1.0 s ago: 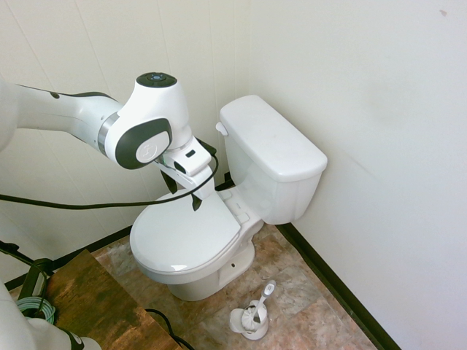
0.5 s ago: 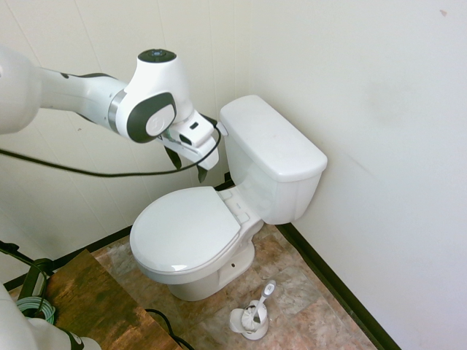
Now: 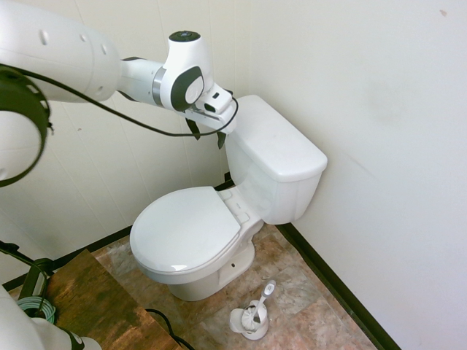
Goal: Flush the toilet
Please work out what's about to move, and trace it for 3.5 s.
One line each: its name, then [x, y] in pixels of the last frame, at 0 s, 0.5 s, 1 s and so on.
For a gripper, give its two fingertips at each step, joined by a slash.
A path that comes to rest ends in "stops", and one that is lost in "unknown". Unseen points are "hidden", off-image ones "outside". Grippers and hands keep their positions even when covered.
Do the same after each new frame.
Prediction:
robot gripper: [198, 140]/[220, 149] [199, 121]/[219, 129] [202, 119]/[222, 126] [210, 123]/[221, 127] [217, 123]/[220, 124] [218, 127]/[220, 128] [218, 130]/[219, 131] [217, 131]/[219, 132]

